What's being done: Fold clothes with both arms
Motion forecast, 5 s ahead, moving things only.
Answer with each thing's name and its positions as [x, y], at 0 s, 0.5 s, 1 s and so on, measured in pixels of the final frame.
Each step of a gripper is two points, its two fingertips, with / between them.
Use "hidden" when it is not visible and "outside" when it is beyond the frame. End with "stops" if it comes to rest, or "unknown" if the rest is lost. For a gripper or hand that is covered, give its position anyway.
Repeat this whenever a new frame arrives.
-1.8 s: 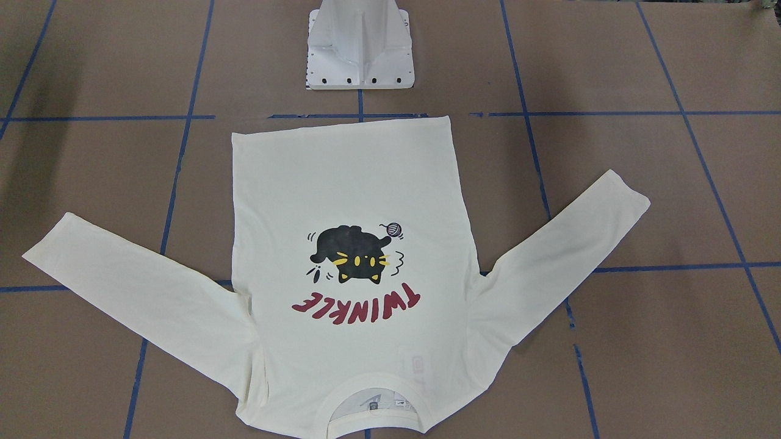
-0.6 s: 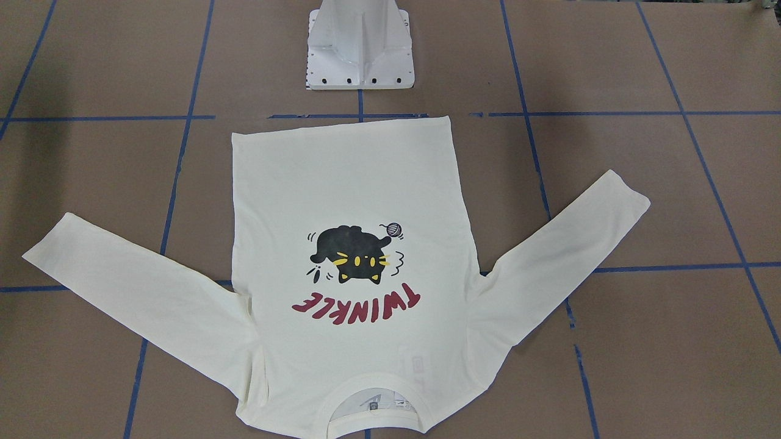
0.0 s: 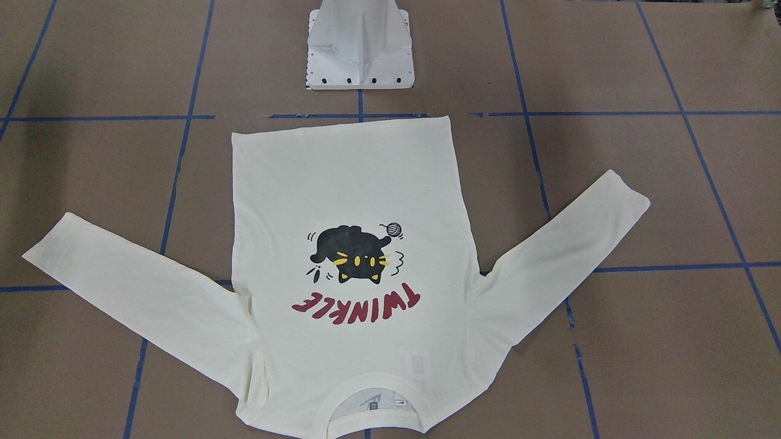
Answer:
cream long-sleeved cat shirt: [349, 280] [349, 280] [349, 280] [349, 280] [349, 280] [349, 280] [353, 280] [357, 280] [364, 281] [373, 281] [378, 279]
robot's right gripper: outside outside [20, 237]/outside [42, 247]/[14, 250] [45, 256]/[19, 258] [41, 260]/[26, 261] [43, 259]/[42, 259] [76, 244]/[75, 244] [179, 262]/[178, 262] [329, 300]/[328, 300] [428, 285]/[428, 285]

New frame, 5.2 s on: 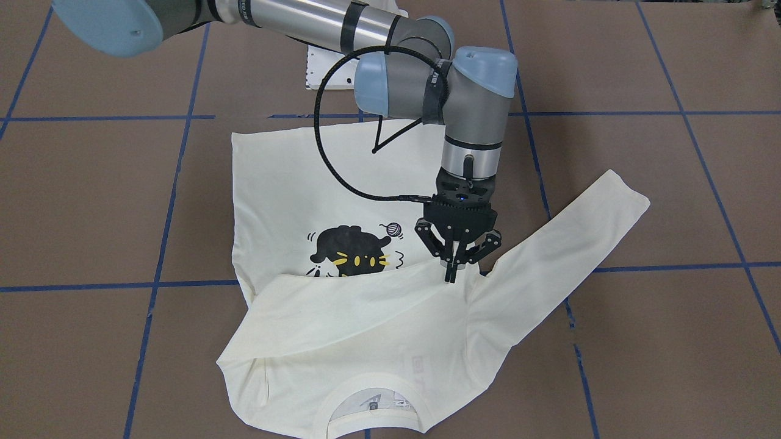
robot's left gripper: outside outside outside outside outside/[771, 156] [738, 176]/[691, 158] [680, 177]/[639, 157] [653, 181]/[614, 162] [639, 186]/[606, 170] [632, 188]/[601, 173] [620, 187]/[610, 183]
robot's right gripper: [449, 281]/[448, 281] [480, 273]/[473, 272] [490, 272]/[440, 263] [410, 270]/[341, 268] [174, 238]/[100, 254] [19, 203]/outside outside outside stops

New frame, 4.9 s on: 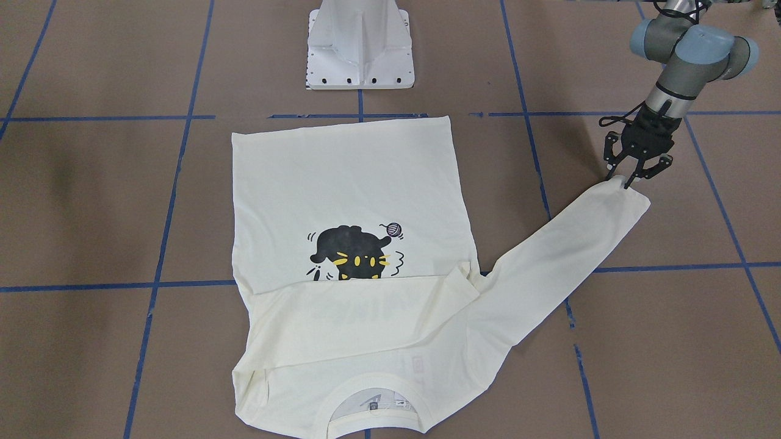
cream long-sleeved cat shirt: [382, 277] [380, 278] [377, 278] [370, 279] [364, 279] stops
robot's left gripper: [625, 189]/[607, 180] [614, 187]/[613, 186] [602, 236]/[600, 236] [530, 278]/[529, 278] [405, 312]/[404, 312] [308, 282]/[307, 281] [288, 269]/[284, 268] [303, 271]/[262, 255] [381, 273]/[331, 252] [508, 254]/[459, 228] [570, 242]/[520, 217]
robot's right gripper: outside outside outside outside outside outside outside outside [20, 202]/outside [185, 222]/[126, 233] [289, 254]/[238, 259]

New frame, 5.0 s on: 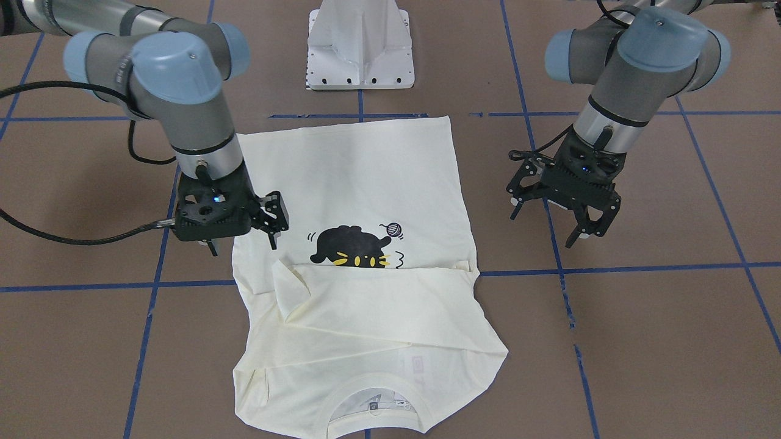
robot's left gripper: [571, 242]/[520, 217] [567, 237]/[516, 215] [563, 232]/[512, 207] [562, 231]/[511, 206] [562, 231]/[511, 206] [561, 231]/[511, 206] [561, 231]/[510, 206] [561, 231]/[510, 206] [560, 230]/[509, 206] [545, 209]/[496, 186] [491, 146]/[450, 129]
robot's right gripper: [291, 254]/[239, 260] [300, 271]/[252, 275] [299, 292]/[256, 295] [313, 283]/[275, 288] [305, 276]/[270, 286] [297, 273]/[266, 285] [292, 274]/[263, 285] [252, 295]/[228, 305] [241, 290]/[203, 301] [245, 215]/[198, 217] [237, 162]/[204, 164]

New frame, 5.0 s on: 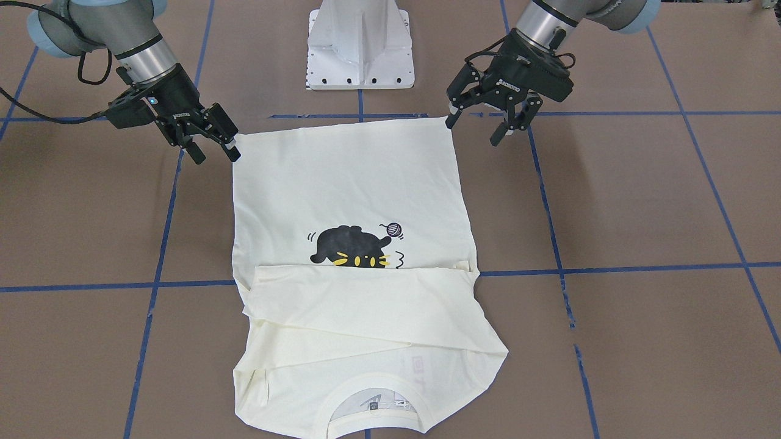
robot's left gripper: [490, 144]/[449, 128] [457, 120]/[427, 115] [447, 119]/[427, 118] [445, 120]/[427, 120] [454, 123]/[436, 123] [454, 124]/[437, 124] [451, 124]/[436, 125] [447, 125]/[438, 125] stops
robot's right gripper: [237, 161]/[204, 164] [238, 155]/[211, 154] [239, 149]/[214, 147] [232, 144]/[209, 144] stops

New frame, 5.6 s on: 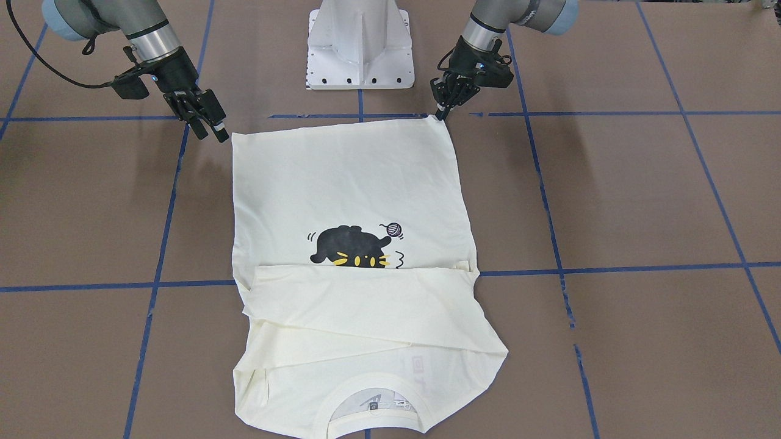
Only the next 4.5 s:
cream long-sleeved cat shirt: [359, 278] [359, 278] [359, 278] [359, 278] [359, 277] [359, 267] [359, 234] [359, 201] [363, 220] [367, 252]
robot's left gripper: [438, 121]/[438, 121] [438, 121]/[437, 121] [437, 119]/[436, 119] [437, 119]/[436, 119] [437, 119]/[436, 119] [433, 97]/[433, 97] [448, 22]/[447, 22] [464, 40]/[463, 39] [480, 123]/[479, 123] [496, 202]/[495, 202]
robot's right gripper: [224, 141]/[203, 138] [230, 135]/[214, 132] [243, 141]/[226, 137] [244, 142]/[231, 139] [239, 142]/[237, 142] [237, 132]/[236, 132] [216, 64]/[215, 64] [216, 68]/[215, 68] [235, 174]/[234, 173] [229, 258]/[227, 257]

